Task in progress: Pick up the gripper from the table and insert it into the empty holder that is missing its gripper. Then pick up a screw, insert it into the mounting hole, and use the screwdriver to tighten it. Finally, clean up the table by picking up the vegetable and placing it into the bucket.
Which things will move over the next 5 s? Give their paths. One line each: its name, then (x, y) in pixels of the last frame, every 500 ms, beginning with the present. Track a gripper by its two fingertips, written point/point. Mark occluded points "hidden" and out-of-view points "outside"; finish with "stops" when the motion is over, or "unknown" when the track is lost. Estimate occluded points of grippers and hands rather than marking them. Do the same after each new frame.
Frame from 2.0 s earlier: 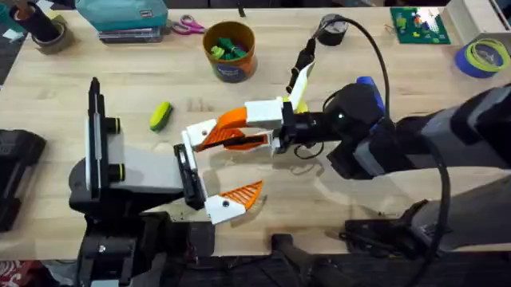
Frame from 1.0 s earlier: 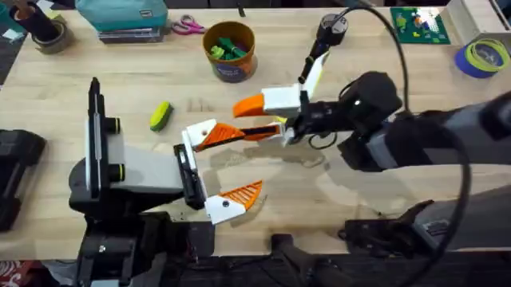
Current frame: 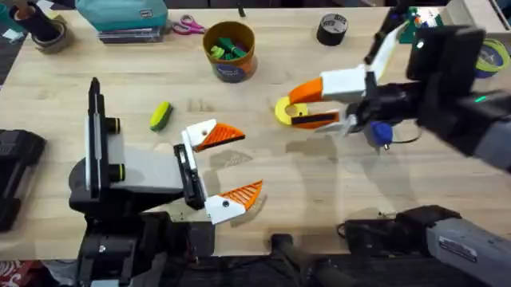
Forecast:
right gripper: (288, 100)/(291, 123) (337, 108)/(362, 108) (373, 120)/(414, 102) (354, 147)/(392, 127) (332, 143)/(370, 126) (312, 134)/(348, 121) (298, 125)/(329, 113) (289, 123)/(318, 108) (284, 119)/(312, 104) stops

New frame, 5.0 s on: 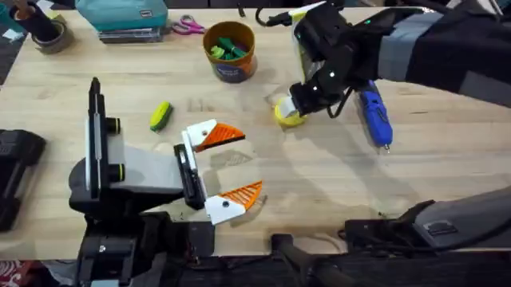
small black screw: hidden hidden hidden hidden hidden (315, 97) (328, 65) (332, 55) hidden hidden hidden
right gripper: (285, 115)/(309, 103) (287, 117)/(306, 107) (291, 117)/(303, 110) (294, 116)/(299, 113) (295, 116)/(298, 113) (310, 100)/(314, 98) (328, 63)/(333, 62) (331, 52)/(338, 52) (298, 69)/(304, 69) (263, 97)/(268, 96) (241, 116)/(246, 116)

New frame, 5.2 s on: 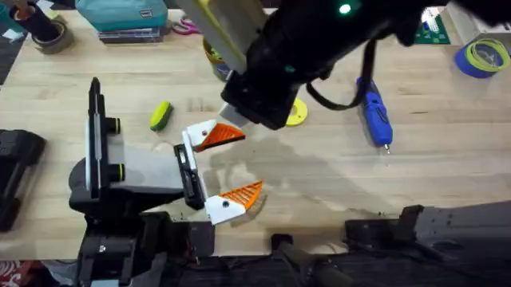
right gripper: (235, 121)/(240, 120) (218, 131)/(223, 130) (214, 132)/(219, 131) (210, 132)/(215, 132) (204, 136)/(208, 135) (203, 136)/(208, 136) (202, 136)/(207, 135) (202, 136)/(207, 135) (202, 136)/(207, 134) (202, 136)/(207, 134) (201, 140)/(207, 130)

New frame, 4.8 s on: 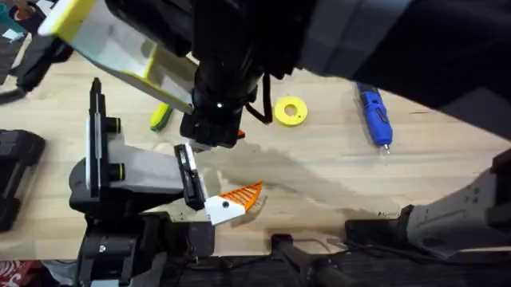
right gripper: (202, 136)/(207, 134) (201, 147)/(208, 125) (200, 155)/(209, 118) (212, 138)/(230, 97) (228, 120)/(256, 76) (252, 116)/(285, 71) (276, 111)/(314, 67) (288, 109)/(326, 67) (297, 110)/(334, 70) (299, 127)/(325, 83) (301, 144)/(317, 96)

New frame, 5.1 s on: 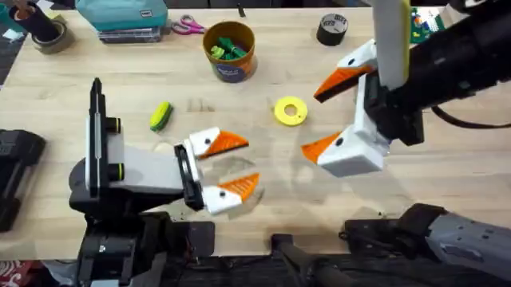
small black screw: (208, 141) (212, 156) stops
blue electric screwdriver: hidden (374, 112) (374, 112) (374, 112) (374, 112) (374, 112) (374, 112) (374, 112) (383, 99) (392, 85) (426, 55)
left gripper: (248, 143)/(259, 173) (254, 156)/(255, 158) stops
right gripper: (302, 147)/(315, 98) (300, 144)/(316, 96) (358, 85)/(397, 77) (367, 91)/(403, 85) (355, 100)/(397, 94) (351, 106)/(392, 100) (346, 108)/(384, 102) (348, 108)/(382, 102) (361, 91)/(390, 87) (375, 73)/(398, 71) (412, 38)/(438, 38)

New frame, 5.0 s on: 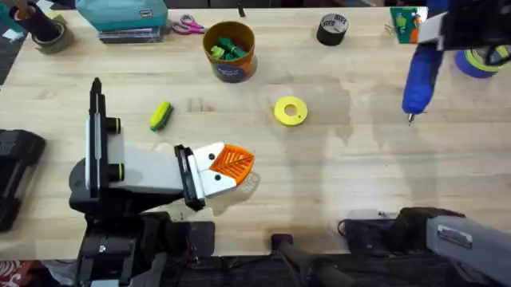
blue electric screwdriver: (426, 55) (425, 14) (351, 2) (293, 4) (247, 9) (228, 14) (210, 21) (195, 33) (184, 49) (181, 57) (170, 65)
right gripper: (412, 38)/(438, 38) outside outside outside outside outside outside (152, 2)/(160, 0) (131, 10)/(146, 0) (136, 30)/(150, 11) (138, 59)/(150, 33)

